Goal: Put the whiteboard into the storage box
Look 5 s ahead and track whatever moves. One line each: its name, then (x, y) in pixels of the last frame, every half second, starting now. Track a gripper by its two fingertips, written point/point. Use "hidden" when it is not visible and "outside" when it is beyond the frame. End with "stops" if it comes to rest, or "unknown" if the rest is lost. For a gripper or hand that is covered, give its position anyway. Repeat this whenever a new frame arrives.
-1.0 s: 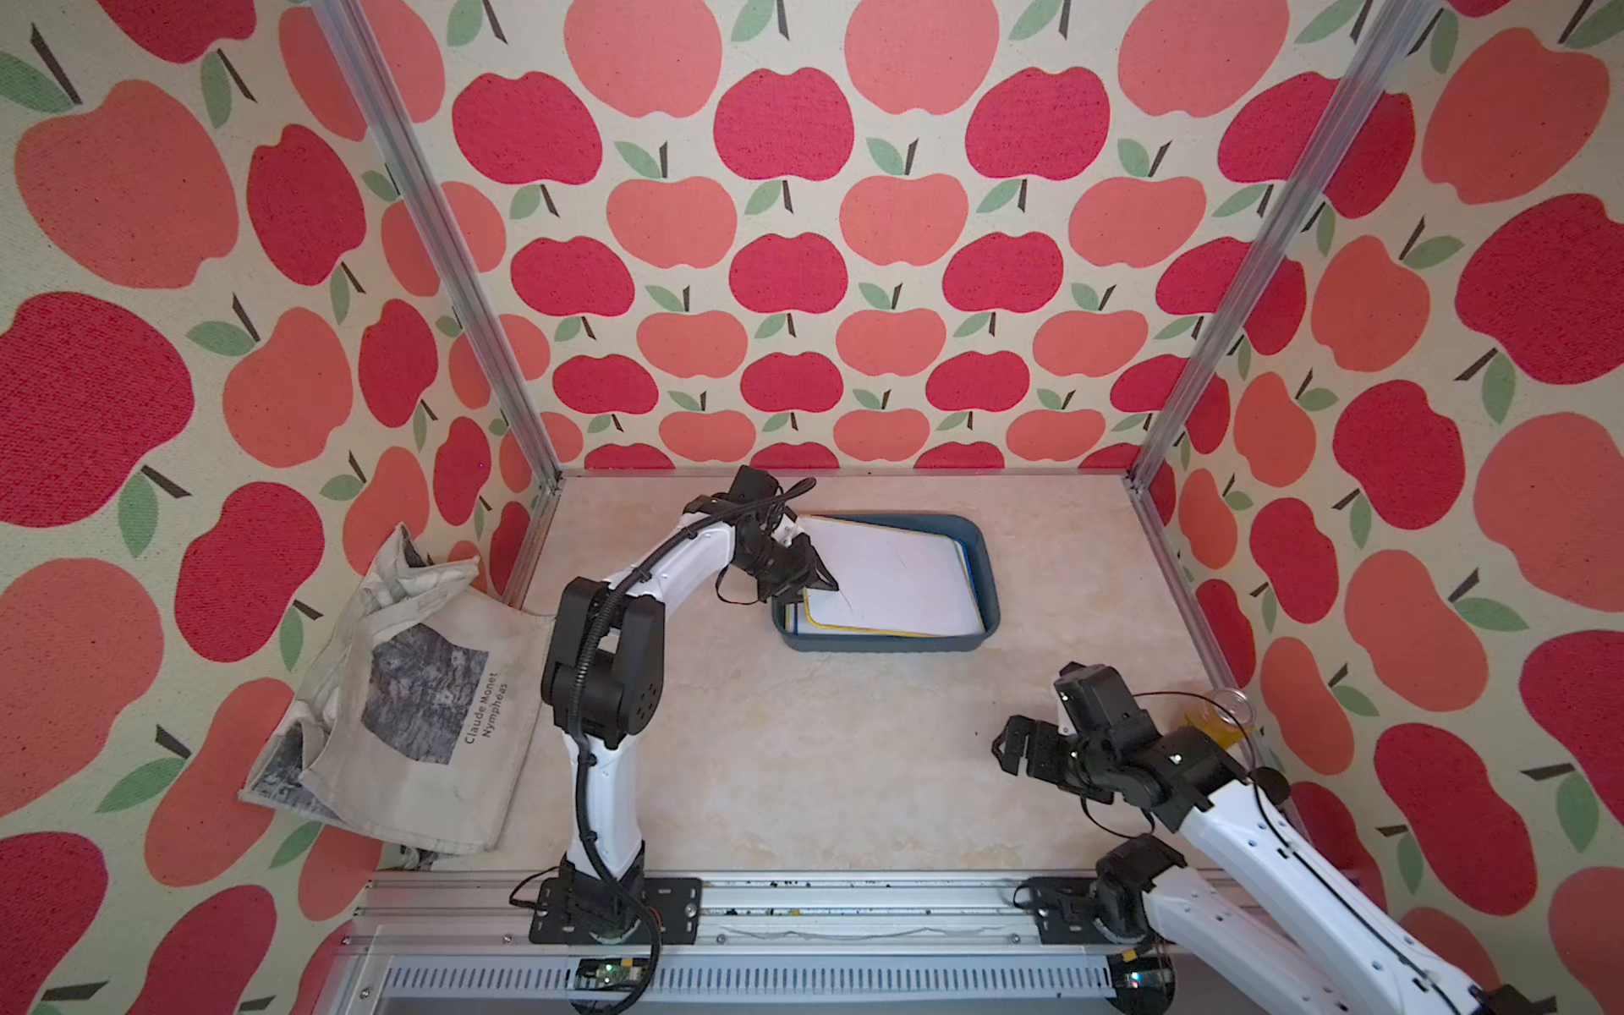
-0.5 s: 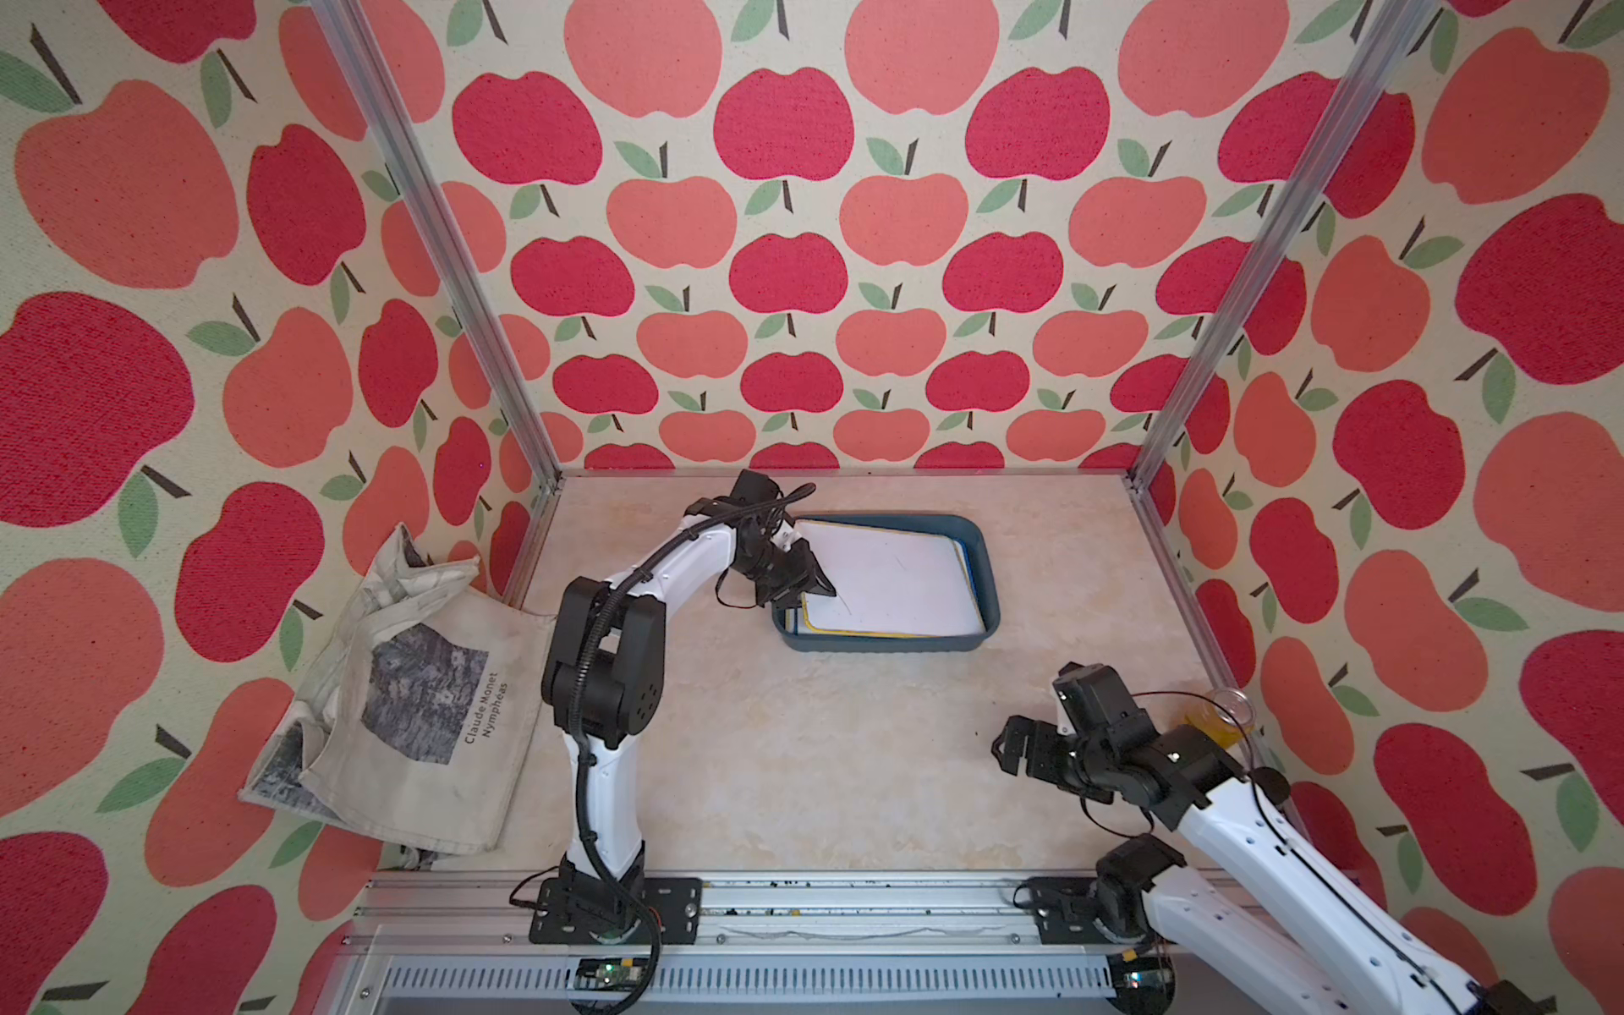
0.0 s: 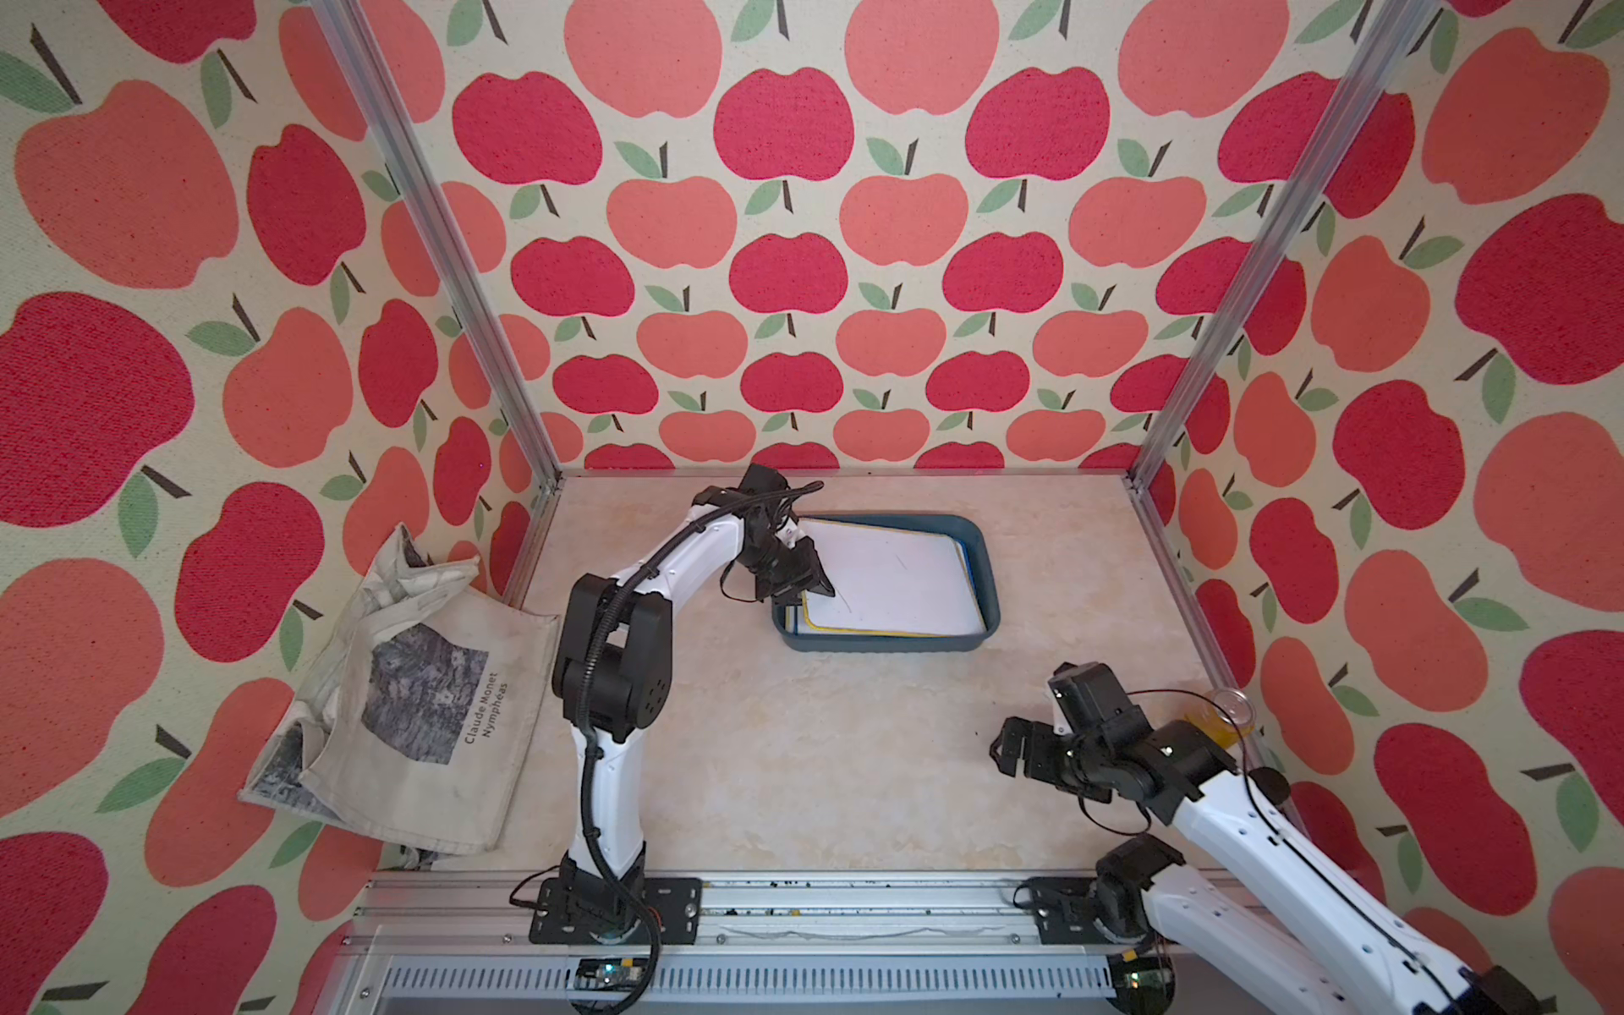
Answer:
robot's left gripper: (817, 601)/(833, 593) (812, 590)/(829, 583) (805, 600)/(822, 593) (801, 600)/(819, 594) (805, 600)/(823, 595) (803, 603)/(821, 601) (799, 601)/(817, 602) (790, 600)/(808, 603) (764, 609)/(782, 611) (763, 572)/(785, 575) (682, 591)/(745, 597)
robot's right gripper: (991, 747)/(1051, 766) (989, 750)/(1049, 769) (986, 753)/(1044, 772) (983, 751)/(1041, 770) (983, 751)/(1041, 770) (981, 751)/(1039, 770) (980, 751)/(1037, 769) (979, 751)/(1037, 770) (976, 738)/(1034, 756) (978, 698)/(1039, 707) (991, 652)/(1057, 645)

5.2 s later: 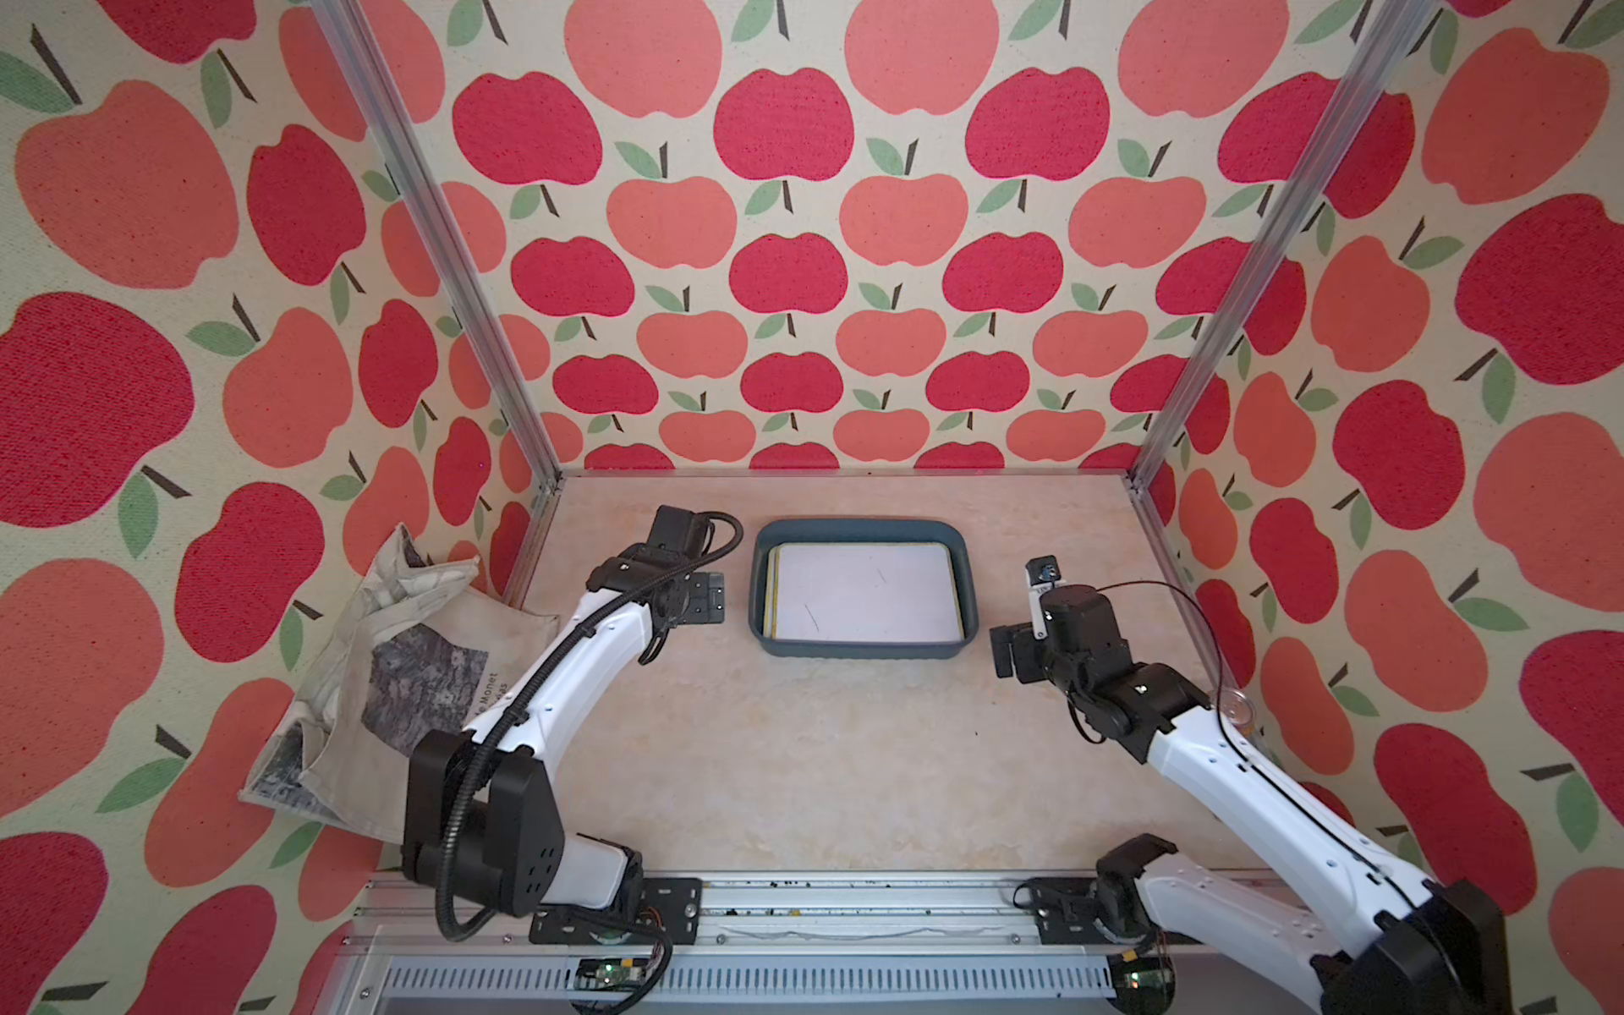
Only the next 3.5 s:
robot's left gripper: (640, 601)/(706, 599) (606, 629)/(671, 622) (599, 624)/(662, 616) stops
robot's right gripper: (998, 630)/(1065, 619) (1035, 610)/(1101, 608) (1058, 598)/(1124, 604) (1066, 597)/(1132, 607) (1049, 604)/(1112, 608) stops

